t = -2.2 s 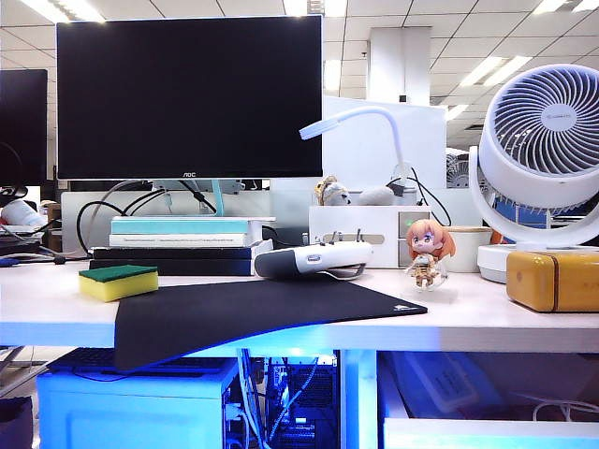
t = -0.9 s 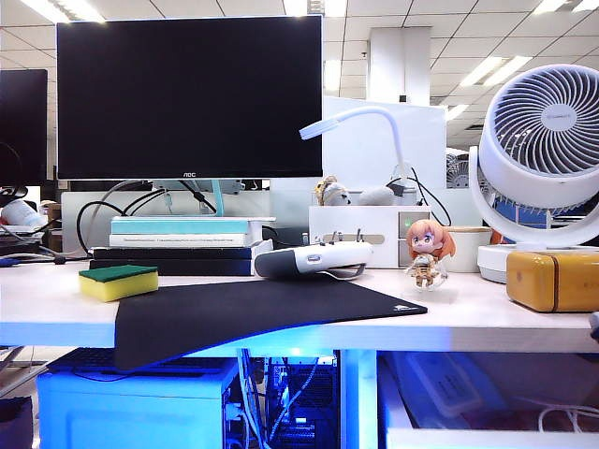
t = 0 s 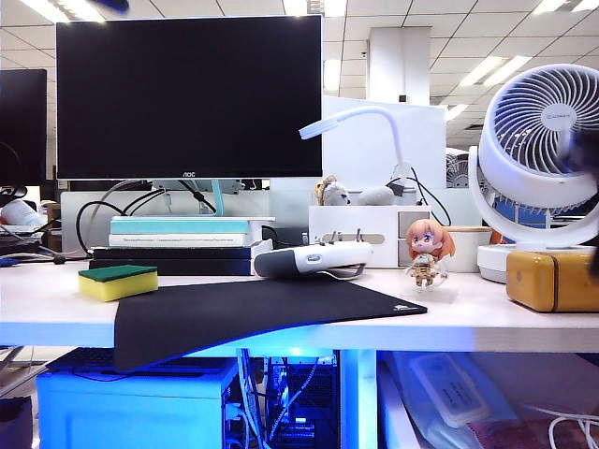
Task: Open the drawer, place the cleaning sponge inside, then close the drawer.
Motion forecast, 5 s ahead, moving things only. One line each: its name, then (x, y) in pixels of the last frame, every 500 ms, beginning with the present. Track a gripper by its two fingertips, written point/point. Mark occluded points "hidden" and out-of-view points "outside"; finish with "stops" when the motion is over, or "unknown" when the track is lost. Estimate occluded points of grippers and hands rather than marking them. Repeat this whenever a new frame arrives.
yellow and green sponge: (118, 283) (118, 283) (118, 283) (117, 283) (115, 283) (115, 282) (122, 281) (148, 280) (154, 280) (156, 276) (155, 269)
robot's left gripper: (132, 9)/(135, 7) (148, 77)/(151, 76) (143, 124)/(146, 123) (119, 187)/(163, 191) (70, 227)/(139, 219) (90, 249)/(155, 239) (94, 283)/(152, 274) (132, 279)/(135, 278) (158, 236)/(161, 235) (127, 267)/(186, 241) (128, 293)/(184, 264)
robot's right gripper: outside (557, 149)/(558, 149) (530, 28)/(530, 29) (537, 0)/(538, 1) (537, 1)/(538, 2) (538, 4)/(539, 5) (539, 8)/(540, 9) stops

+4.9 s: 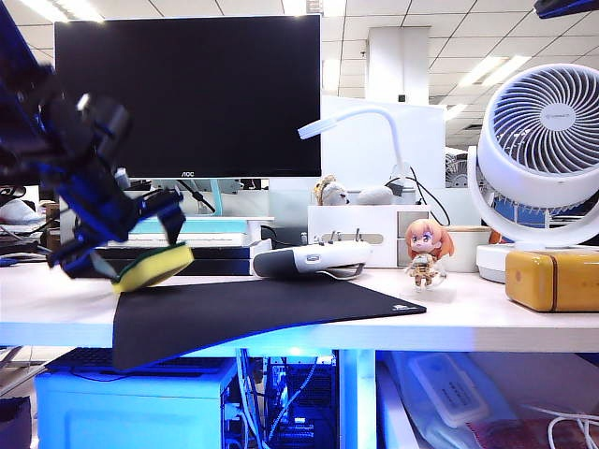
yellow and green sponge: (153, 268) (160, 271) (173, 247) (216, 192) (322, 160) (438, 163) (487, 258) (537, 279) (559, 342) (486, 424) (452, 443)
robot's left gripper: (128, 287)/(184, 258) (141, 290)/(161, 280) (159, 274)/(162, 272) (202, 196)/(205, 194) (320, 171)/(323, 168) (452, 172)/(456, 168) (493, 268)/(498, 264) (541, 282)/(547, 279) (569, 346)/(576, 343) (529, 378)/outside (564, 298)/(593, 282)
robot's right gripper: (541, 10)/(542, 12) (541, 11)/(542, 12) (541, 11)/(542, 12) (540, 8)/(541, 9) (584, 33)/(585, 34) outside outside outside outside outside outside

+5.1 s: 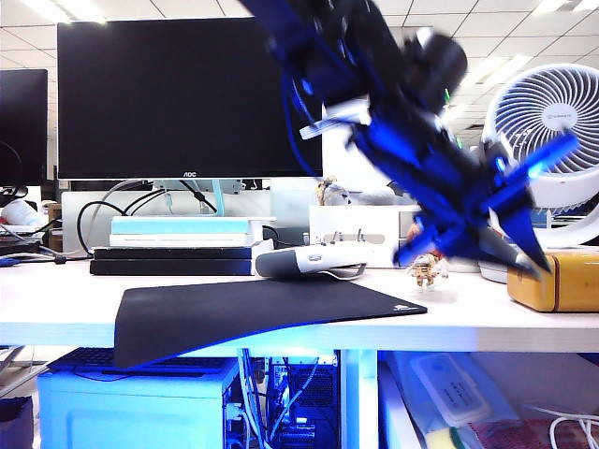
yellow and green sponge: (447, 445) (447, 445) (447, 445) (447, 445) (447, 445) (447, 445) (443, 439) (435, 428) hidden hidden hidden
white drawer: (500, 433) (500, 433) (500, 433) (500, 433) (500, 433) (500, 433) (498, 429) (495, 422) (493, 417) (492, 414) (490, 411)
robot's left gripper: (569, 285)/(578, 280) (505, 139)/(510, 136) outside outside outside outside outside outside outside outside outside

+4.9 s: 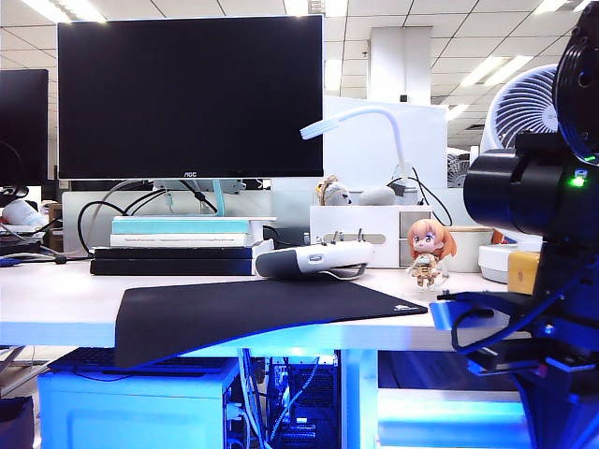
white drawer: (490, 412) (488, 408) (487, 406) (486, 404) stops
robot's right gripper: outside (518, 447)/(519, 447) (510, 420)/(511, 419) (505, 400)/(506, 400) (495, 408)/(496, 407) (479, 387)/(480, 386) (479, 384)/(480, 383) (470, 271)/(471, 271) (494, 103)/(495, 104) (578, 48)/(579, 48) outside

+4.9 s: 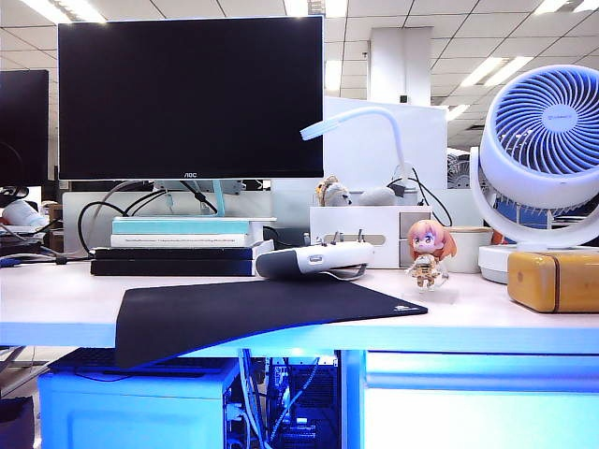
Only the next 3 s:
robot's left gripper: outside (107, 127)/(111, 125) outside outside stops

